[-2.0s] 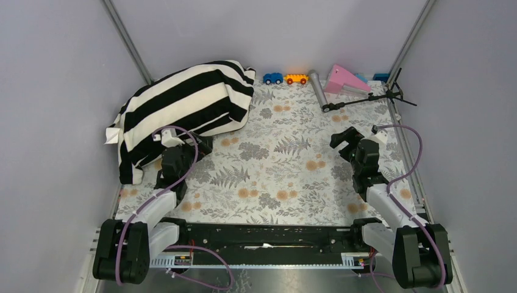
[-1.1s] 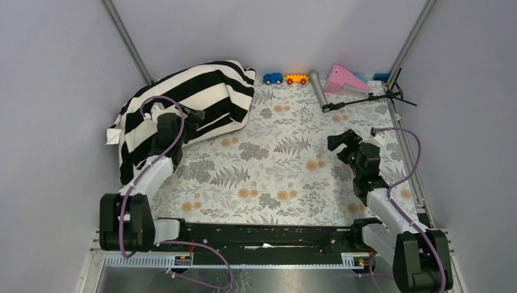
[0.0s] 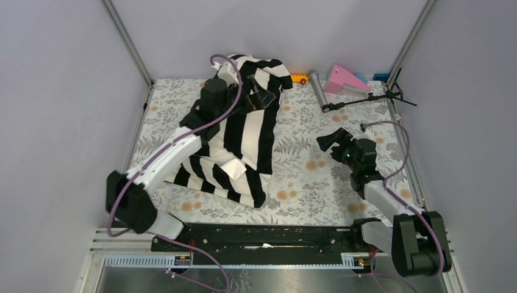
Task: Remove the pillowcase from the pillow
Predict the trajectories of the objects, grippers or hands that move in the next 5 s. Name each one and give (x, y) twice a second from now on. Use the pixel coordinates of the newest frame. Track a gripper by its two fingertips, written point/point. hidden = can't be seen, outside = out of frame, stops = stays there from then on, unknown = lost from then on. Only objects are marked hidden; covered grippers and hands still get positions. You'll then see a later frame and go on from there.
black and white striped pillowcase: (238, 132) (238, 132) (238, 130) (250, 124) stops
white pillow: (240, 128) (240, 128) (240, 127) (251, 121) stops
robot's left gripper: (256, 99)/(275, 96) (225, 144)/(246, 141) (214, 153)/(236, 149) (230, 158)/(245, 159) (228, 143)/(244, 144) (222, 145)/(242, 146) (225, 146)/(245, 145) (224, 144)/(244, 143) (225, 143)/(245, 141) (243, 147)/(262, 147) (247, 161)/(265, 160)
robot's right gripper: (317, 138)/(331, 146) (268, 156)/(278, 152) (268, 153)/(268, 153) (284, 119)/(300, 124) (302, 133)/(320, 137) (311, 138)/(328, 148) (270, 148)/(290, 156) (265, 147)/(285, 156) (286, 175)/(303, 181) (272, 149)/(292, 154) (276, 164)/(295, 170)

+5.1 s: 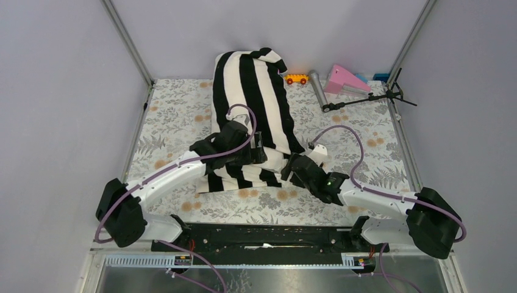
robot's left gripper: (247, 160)/(266, 158) (243, 157)/(265, 153) (246, 156)/(260, 152) (253, 151)/(253, 151) (251, 143)/(251, 143) (244, 142)/(244, 142) (239, 144)/(243, 144) (256, 154)/(281, 160) (255, 155)/(279, 157) (264, 154)/(265, 154) (255, 144)/(257, 144)
robot's right gripper: (282, 171)/(299, 176) (280, 170)/(295, 175) (272, 160)/(291, 166) (289, 167)/(290, 168) (284, 168)/(284, 168) (279, 164)/(280, 165) (282, 160)/(283, 160) (281, 163)/(282, 163) (286, 167)/(286, 167) (289, 170)/(291, 171) (288, 169)/(291, 170)

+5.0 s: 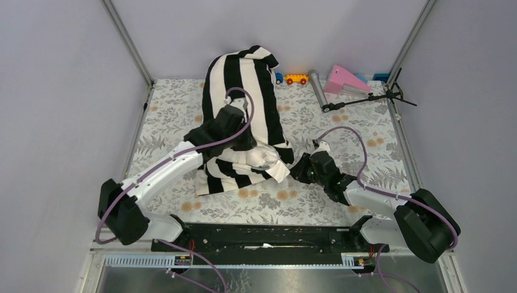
black and white striped pillowcase: (243, 123) (243, 125) (243, 125) (243, 125) (244, 125) (249, 123) (257, 119) stops
white pillow: (244, 120) (243, 121) (243, 121) (243, 121) (244, 121) (249, 118) (256, 113) stops
robot's left gripper: (255, 143)/(256, 143) (255, 143)/(256, 143) (256, 143)/(257, 143) (256, 143)/(257, 143) (256, 143)/(257, 143) (259, 138)/(260, 138) (282, 122)/(283, 122) stops
robot's right gripper: (289, 170)/(292, 171) (278, 172)/(291, 170) (273, 166)/(286, 161) (274, 158)/(289, 158) (278, 165)/(295, 168) (281, 158)/(297, 157) (288, 152)/(304, 159) (283, 149)/(298, 160) (279, 144)/(292, 157) (287, 150)/(297, 159) (295, 158)/(296, 159)

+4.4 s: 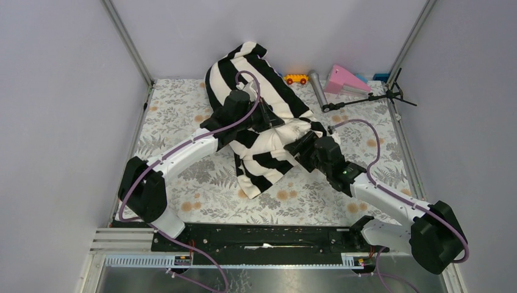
robot's left gripper: (283, 122)/(284, 122) (280, 123)/(281, 123) (272, 132)/(278, 132) (256, 159)/(276, 167) (260, 148)/(284, 160) (261, 138)/(262, 138) (265, 138)/(265, 138) (270, 134)/(270, 134) (281, 132)/(281, 132) (284, 127)/(284, 127) (280, 126)/(280, 125)
robot's right gripper: (286, 146)/(296, 157) (295, 159)/(297, 160) (288, 154)/(288, 154) (279, 149)/(279, 149) (280, 148)/(280, 148) (286, 153)/(286, 153) (299, 159)/(299, 159) (287, 156)/(301, 159) (273, 159)/(288, 165) (274, 153)/(286, 161) (274, 159)/(282, 165)

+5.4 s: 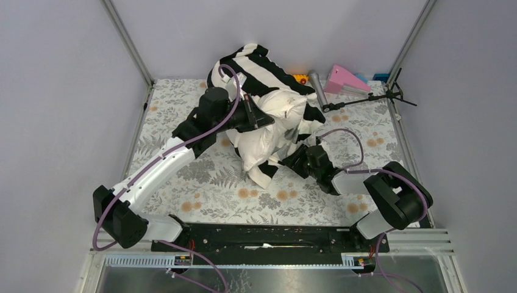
black and white striped pillowcase: (263, 105) (260, 114) (258, 119) (254, 113) (252, 115) (253, 116) (257, 116) (260, 116) stops
white pillow: (262, 114) (256, 125) (253, 127) (253, 129) (256, 135) (266, 142) (271, 143) (271, 144) (271, 144) (275, 143) (276, 143)
robot's left gripper: (274, 120)/(274, 120) (263, 144)/(263, 144) (253, 151)/(253, 151) (255, 160)/(255, 160) (260, 170)/(260, 170) (266, 165)/(282, 175) (260, 155)/(281, 166) (261, 154)/(270, 158) (220, 143)/(226, 141) (214, 147)/(221, 143) (251, 146)/(266, 150)
robot's right gripper: (283, 160)/(291, 166) (278, 143)/(291, 146) (276, 148)/(288, 141) (290, 119)/(290, 119) (285, 120)/(294, 125) (301, 126)/(317, 132) (305, 146)/(320, 150) (310, 170)/(315, 172) (321, 163)/(321, 163) (329, 158)/(329, 158) (309, 143)/(326, 149)

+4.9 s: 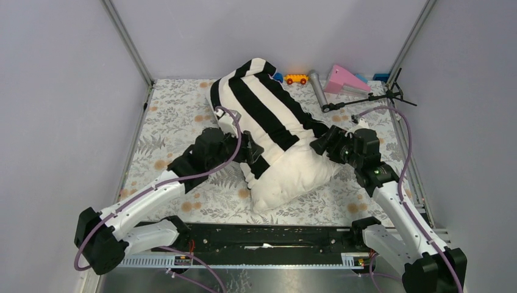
black and white striped pillowcase: (263, 117) (263, 117) (264, 115) (262, 112) (251, 116) (218, 124) (212, 126) (212, 126) (213, 128) (225, 132) (230, 133)
white pillow: (276, 143) (277, 143) (275, 143) (272, 143) (279, 147) (261, 147) (264, 147) (267, 148) (276, 145) (289, 144) (299, 135)
robot's left gripper: (249, 145)/(263, 149) (261, 152)/(273, 158) (268, 154)/(271, 156) (247, 131)/(247, 131) (224, 134)/(224, 134) (201, 137)/(201, 137) (212, 139)/(212, 139) (216, 140)/(216, 140) (213, 141)/(213, 141) (219, 141)/(220, 141) (244, 147)/(260, 147)
robot's right gripper: (310, 143)/(325, 149) (320, 133)/(341, 138) (284, 173)/(307, 167) (298, 168)/(298, 168) (327, 155)/(327, 155) (306, 139)/(306, 139) (289, 118)/(313, 120) (265, 163)/(287, 154) (292, 143)/(292, 143) (312, 143)/(312, 143) (301, 124)/(301, 124)

